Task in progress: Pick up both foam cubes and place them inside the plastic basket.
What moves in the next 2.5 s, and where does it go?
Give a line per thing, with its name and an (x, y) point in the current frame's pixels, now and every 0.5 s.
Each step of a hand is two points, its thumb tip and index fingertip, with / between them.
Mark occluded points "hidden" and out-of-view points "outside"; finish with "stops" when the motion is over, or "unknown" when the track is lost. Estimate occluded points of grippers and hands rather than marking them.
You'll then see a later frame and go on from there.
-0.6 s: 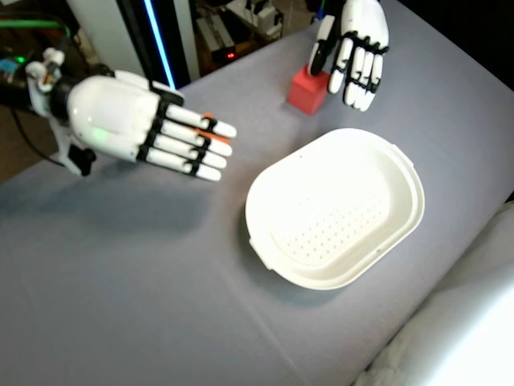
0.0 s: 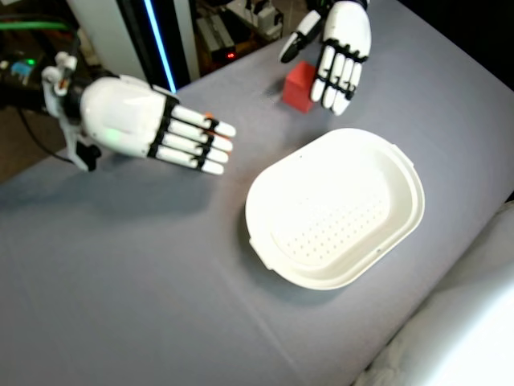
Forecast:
red foam cube: (301, 87) (303, 88) (334, 88) (373, 125) (358, 146) (344, 167)
orange foam cube: (209, 135) (209, 135) (227, 133) (288, 162) (303, 189) (318, 216)
left robot hand: (179, 103)/(234, 132) (192, 130)/(242, 149) (214, 122)/(256, 138) (276, 150)/(322, 168) (262, 121)/(318, 146) (247, 93)/(313, 125)
right robot hand: (283, 61)/(315, 100) (288, 80)/(301, 116) (316, 77)/(321, 96) (348, 123)/(360, 140) (347, 105)/(389, 122) (347, 88)/(418, 105)

